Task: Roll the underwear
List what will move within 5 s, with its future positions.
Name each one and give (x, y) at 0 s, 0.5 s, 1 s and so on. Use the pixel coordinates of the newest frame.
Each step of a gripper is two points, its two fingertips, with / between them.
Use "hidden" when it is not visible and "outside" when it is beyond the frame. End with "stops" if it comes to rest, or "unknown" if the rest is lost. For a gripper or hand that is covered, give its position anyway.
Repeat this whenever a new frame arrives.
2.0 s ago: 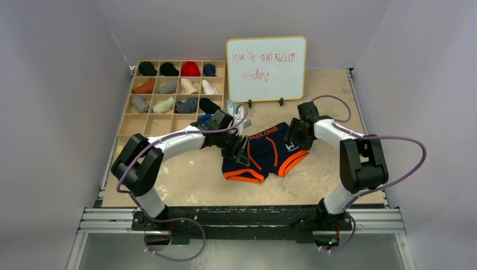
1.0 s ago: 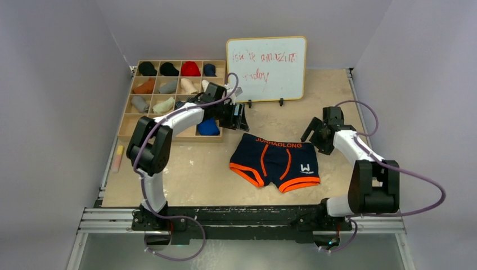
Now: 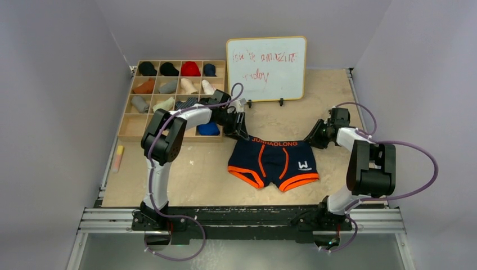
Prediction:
navy underwear with orange trim: (274, 162) (276, 160) (277, 159) (277, 159) (277, 159) (277, 159) (276, 160) (275, 160) (272, 160) (267, 158) (263, 157)
robot's left gripper: (244, 140)/(249, 139) (243, 135)/(246, 135) (237, 129)/(245, 131) (226, 161)/(237, 161) (228, 164)/(237, 162) (232, 165)/(236, 164) (232, 169)/(233, 168) (232, 170)/(233, 169) (232, 170)/(233, 170) (232, 171)/(232, 171) (220, 163)/(221, 163)
robot's right gripper: (304, 140)/(309, 143) (310, 138)/(310, 138) (305, 127)/(318, 134) (275, 143)/(287, 147) (272, 144)/(280, 146) (269, 145)/(275, 146) (252, 136)/(257, 136) (237, 137)/(244, 136) (239, 138)/(244, 137) (240, 138)/(240, 138) (232, 126)/(232, 126)

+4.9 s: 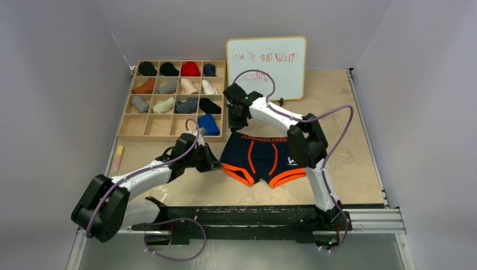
navy underwear with orange trim: (263, 157) (259, 152) (268, 153) (273, 152) (277, 154) (279, 155) (283, 156) (288, 155) (293, 155) stops
robot's left gripper: (222, 166)/(222, 166) (224, 153)/(225, 152) (255, 153)/(256, 153) (278, 154)/(279, 154) (288, 152)/(289, 152) (289, 167)/(290, 167) (296, 167)/(297, 167) (300, 177)/(301, 177) (282, 172)/(288, 172) (260, 161)/(270, 162) (264, 164)/(271, 165)
robot's right gripper: (233, 129)/(233, 129) (235, 118)/(235, 118) (261, 117)/(261, 117) (283, 122)/(283, 122) (287, 124)/(287, 124) (295, 130)/(295, 130) (302, 132)/(302, 132) (317, 139)/(317, 139) (315, 137)/(328, 150) (304, 152)/(317, 164) (300, 152)/(312, 163)

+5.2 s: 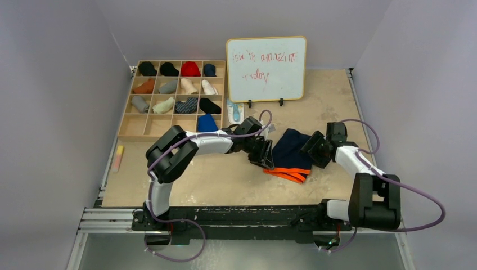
navy underwear with orange trim: (291, 154) (283, 150) (269, 144) (264, 143) (264, 143) (264, 143) (265, 143) (264, 145) (263, 147) (262, 154) (261, 162)
robot's left gripper: (269, 167)/(274, 168) (269, 165)/(270, 165) (253, 160)/(253, 160) (246, 157)/(251, 157) (244, 160)/(250, 159) (243, 162)/(249, 161) (244, 159)/(251, 159) (247, 158)/(249, 158) (245, 157)/(245, 157) (238, 162)/(239, 162) (235, 171)/(236, 171)
robot's right gripper: (300, 152)/(311, 162) (297, 149)/(306, 157) (276, 140)/(286, 145) (279, 146)/(287, 149) (278, 150)/(283, 152) (281, 152)/(282, 153) (281, 153)/(281, 153) (280, 152)/(280, 152) (278, 153)/(278, 153) (277, 165)/(277, 165) (273, 178)/(273, 178)

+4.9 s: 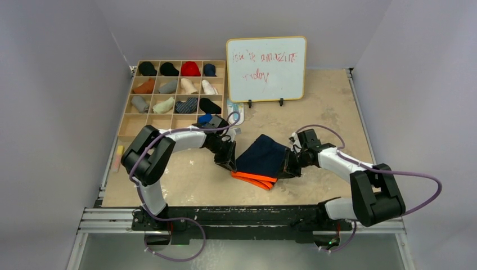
navy underwear with orange trim: (261, 161) (259, 163) (258, 163) (258, 163) (258, 163) (258, 163) (258, 163) (258, 163) (258, 164) (258, 170) (258, 174)
robot's left gripper: (236, 171)/(237, 171) (233, 171)/(237, 171) (226, 160)/(237, 161) (250, 166)/(261, 171) (260, 175)/(270, 184) (261, 179)/(267, 185) (262, 181)/(266, 186) (263, 182)/(264, 183) (255, 178)/(256, 179) (252, 194)/(253, 195) (253, 198)/(257, 204)
robot's right gripper: (274, 177)/(274, 177) (269, 179)/(273, 181) (284, 154)/(293, 158) (283, 154)/(290, 158) (283, 153)/(286, 154) (284, 153)/(286, 154) (283, 153)/(286, 154) (284, 152)/(284, 152) (285, 149)/(285, 149) (284, 164)/(284, 164) (285, 167)/(287, 169)

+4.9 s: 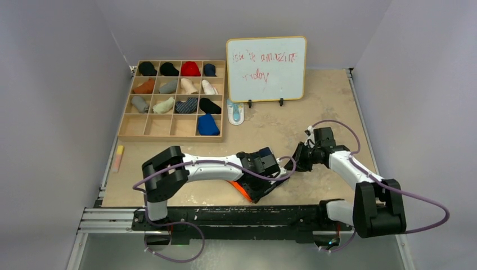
navy underwear with orange trim: (258, 174) (257, 174) (256, 174) (255, 173) (255, 173) (253, 173) (251, 174) (252, 169) (253, 162) (255, 155) (257, 148)
robot's left gripper: (254, 198)/(257, 202) (247, 170)/(257, 177) (237, 165)/(246, 167) (234, 168)/(243, 169) (233, 168)/(242, 169) (229, 168)/(239, 169) (230, 156)/(242, 158) (226, 156)/(240, 157) (227, 156)/(241, 157) (257, 155)/(271, 162) (261, 158)/(274, 166)
robot's right gripper: (285, 167)/(287, 168) (281, 169)/(283, 170) (277, 170)/(278, 170) (271, 156)/(272, 157) (264, 152)/(264, 152) (260, 149)/(261, 150) (260, 161)/(262, 161) (268, 144)/(270, 144) (272, 130)/(281, 132) (281, 138)/(290, 143) (279, 135)/(283, 137)

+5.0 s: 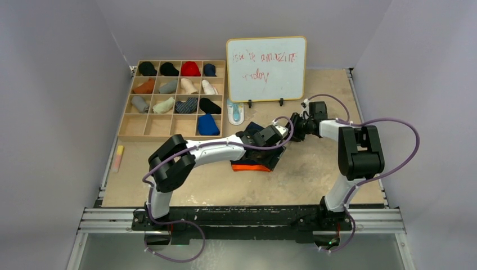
navy underwear with orange trim: (257, 148) (257, 148) (258, 148) (259, 149) (265, 154) (274, 160) (270, 160) (267, 161) (264, 163) (262, 165) (262, 167)
robot's left gripper: (261, 158)/(274, 166) (270, 160)/(281, 169) (267, 165)/(275, 172) (270, 168)/(272, 169) (289, 167)/(290, 168) (274, 168)/(275, 168) (275, 168)/(276, 168) (277, 163)/(278, 162) (266, 173)/(267, 172) (253, 182)/(261, 178) (233, 173)/(244, 167)
robot's right gripper: (279, 135)/(283, 137) (280, 137)/(280, 137) (280, 137)/(280, 137) (280, 138)/(280, 138) (291, 134)/(291, 134) (289, 132)/(289, 132) (276, 130)/(276, 130) (273, 130)/(273, 130) (263, 134)/(264, 134) (251, 140)/(251, 140) (241, 141)/(249, 140)

